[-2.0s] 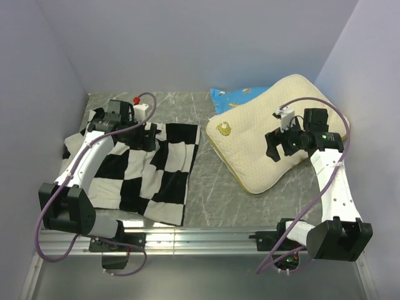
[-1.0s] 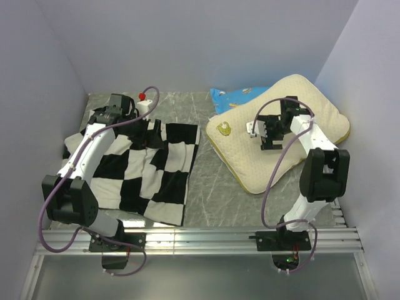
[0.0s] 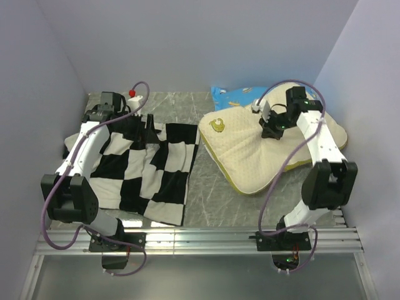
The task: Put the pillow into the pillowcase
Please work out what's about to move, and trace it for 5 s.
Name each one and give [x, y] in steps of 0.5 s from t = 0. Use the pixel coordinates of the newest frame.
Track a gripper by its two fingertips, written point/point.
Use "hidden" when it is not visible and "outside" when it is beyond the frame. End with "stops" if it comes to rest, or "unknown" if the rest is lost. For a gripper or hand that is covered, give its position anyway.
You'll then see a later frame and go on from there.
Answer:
cream pillow with yellow edge: [268, 139] [251, 162] [241, 170] [234, 169] [225, 175] [209, 180] [202, 167] [201, 164] [202, 164] [201, 162] [199, 160]
black and white checkered pillowcase: [131, 167] [131, 167] [131, 167] [130, 167] [129, 167] [128, 167] [127, 165] [127, 161] [126, 161] [126, 159] [125, 158]
robot's left gripper: [144, 139]/[159, 141] [146, 151]/[161, 153] [140, 148]/[148, 148] [140, 145]/[147, 145] [139, 141]/[139, 141] [137, 140]/[137, 140] [139, 149]/[139, 149] [129, 152]/[139, 154] [131, 182]/[142, 187] [137, 179]/[140, 180] [131, 187]/[131, 187]
robot's right gripper: [262, 137]/[262, 137] [246, 162]/[246, 162] [232, 161]/[232, 161] [226, 161]/[226, 161] [215, 172]/[215, 172] [195, 175]/[195, 175] [190, 159]/[190, 159] [189, 158]/[189, 158] [188, 157]/[188, 157] [189, 155]/[189, 155] [188, 153]/[188, 153]

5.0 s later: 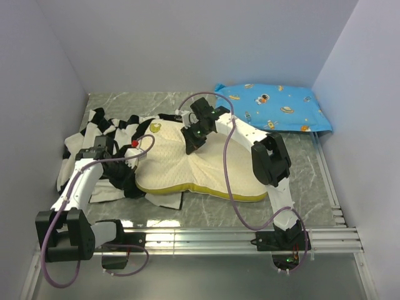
robot's left gripper: [132, 188]/[132, 188] [141, 183]/[141, 183] [142, 189]/[142, 189] [142, 188]/[142, 188] [141, 182]/[141, 182] [141, 186]/[141, 186] [151, 182]/[151, 184] [139, 137]/[148, 144] [137, 117]/[149, 119] [146, 111]/[156, 111] [156, 119]/[156, 119]
robot's right gripper: [188, 153]/[188, 153] [188, 154]/[188, 154] [185, 153]/[185, 153] [176, 163]/[183, 153] [155, 182]/[161, 175] [152, 168]/[152, 168] [149, 165]/[149, 165] [154, 175]/[157, 175] [169, 109]/[180, 107] [169, 128]/[181, 126] [171, 129]/[172, 129]

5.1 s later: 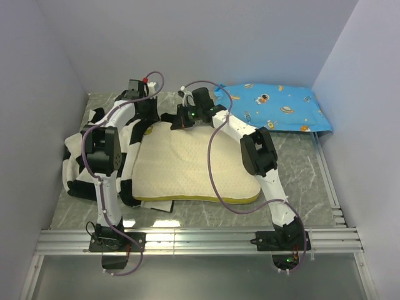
black and white checkered pillowcase: [123, 157] [123, 157] [124, 157] [124, 157] [124, 157] [125, 155] [126, 151] [127, 150] [127, 150] [127, 149] [127, 146]
robot's left gripper: [160, 119]/[160, 119] [172, 117]/[177, 117] [108, 123]/[121, 124] [122, 179]/[131, 185] [127, 173]/[134, 179] [137, 178]/[137, 178] [150, 176]/[150, 176] [152, 163]/[156, 169] [112, 149]/[123, 154] [110, 161]/[122, 175] [126, 188]/[127, 205]
robot's right gripper: [170, 129]/[170, 129] [175, 129]/[175, 129] [164, 134]/[175, 126] [152, 186]/[161, 178] [147, 180]/[148, 179] [147, 170]/[147, 170] [146, 153]/[146, 153] [173, 143]/[181, 146] [153, 186]/[162, 170] [157, 171]/[157, 171] [154, 161]/[154, 161]

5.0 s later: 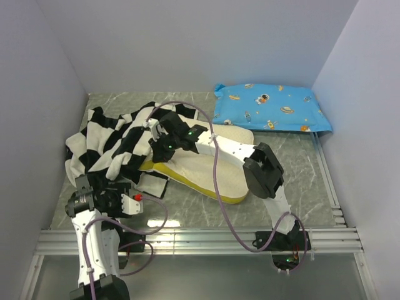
cream pillow with yellow edge: [197, 156] [196, 155] [196, 155] [196, 154] [199, 162] [204, 173] [207, 174] [203, 181] [198, 189] stops
black and white checkered pillowcase: [127, 146] [127, 146] [128, 146] [129, 146] [131, 153] [133, 159] [133, 161] [131, 166] [129, 174] stops
robot's left gripper: [127, 187]/[127, 205] [141, 175]/[137, 194] [149, 185]/[146, 194] [184, 192]/[184, 192] [193, 204]/[193, 204] [197, 165]/[197, 185] [169, 106]/[180, 113] [160, 97]/[173, 100] [170, 121]/[182, 125] [179, 137]/[189, 142] [203, 142]/[203, 142]
robot's right gripper: [154, 161]/[154, 161] [152, 159]/[152, 159] [152, 159]/[152, 159] [148, 155]/[148, 155] [153, 173]/[153, 173] [156, 178]/[161, 177] [185, 135]/[194, 132] [176, 152]/[183, 148] [199, 144]/[211, 138] [207, 164]/[213, 162] [205, 161]/[205, 161]

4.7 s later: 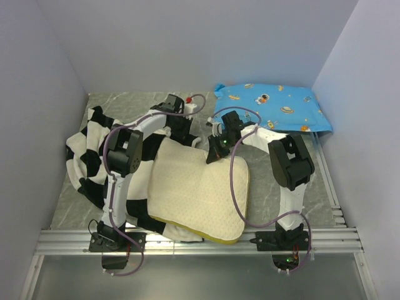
cream pillow with yellow edge: [196, 189] [196, 189] [195, 188] [195, 187] [194, 186] [196, 186] [200, 178] [201, 178] [201, 178] [201, 177] [204, 154]
black and white checkered pillowcase: [129, 174] [132, 173] [132, 172] [131, 172] [131, 172] [136, 172] [137, 166] [136, 164] [136, 164] [136, 163] [141, 133]
robot's left gripper: [189, 140]/[190, 140] [218, 141]/[218, 141] [206, 130]/[215, 129] [169, 131]/[179, 135] [166, 148]/[170, 150] [195, 152]/[195, 152] [196, 145]/[196, 145] [170, 142]/[180, 148] [147, 191]/[152, 195] [167, 174]/[167, 174] [172, 141]/[172, 141]
robot's right gripper: [207, 163]/[207, 163] [204, 159]/[204, 159] [206, 155]/[206, 155] [204, 154]/[204, 154] [203, 153]/[203, 153] [201, 153]/[201, 153] [206, 142]/[206, 142] [205, 138]/[214, 139] [213, 170]/[219, 169] [209, 151]/[209, 151] [217, 101]/[232, 101]

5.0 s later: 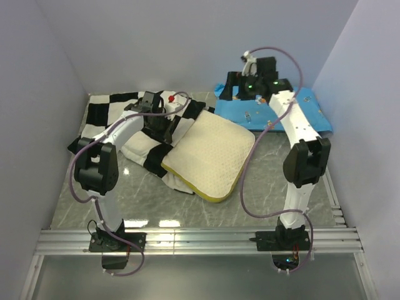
cream pillow with yellow edge: [204, 152] [202, 152] [197, 150] [190, 145] [187, 142] [181, 139] [186, 140] stops
black and white checkered pillowcase: [141, 131] [141, 132] [146, 132] [156, 132] [158, 130] [152, 128] [149, 129] [147, 129] [147, 129] [147, 129] [148, 148]
robot's left gripper: [172, 142]/[172, 142] [174, 148]/[174, 148] [203, 159]/[204, 159] [168, 145]/[176, 154] [133, 137]/[146, 147] [118, 145]/[130, 151] [118, 157]/[130, 170] [120, 165]/[131, 181] [147, 171]/[146, 190] [166, 167]/[165, 171] [205, 185]/[205, 185]
robot's right gripper: [220, 99]/[236, 98] [234, 179]/[247, 182] [211, 172]/[211, 172] [208, 161]/[209, 161] [214, 159]/[229, 153] [202, 164]/[216, 153] [207, 148]/[222, 136] [170, 170]/[182, 157] [178, 159]/[178, 159] [178, 156]/[178, 156] [171, 149]/[171, 149]

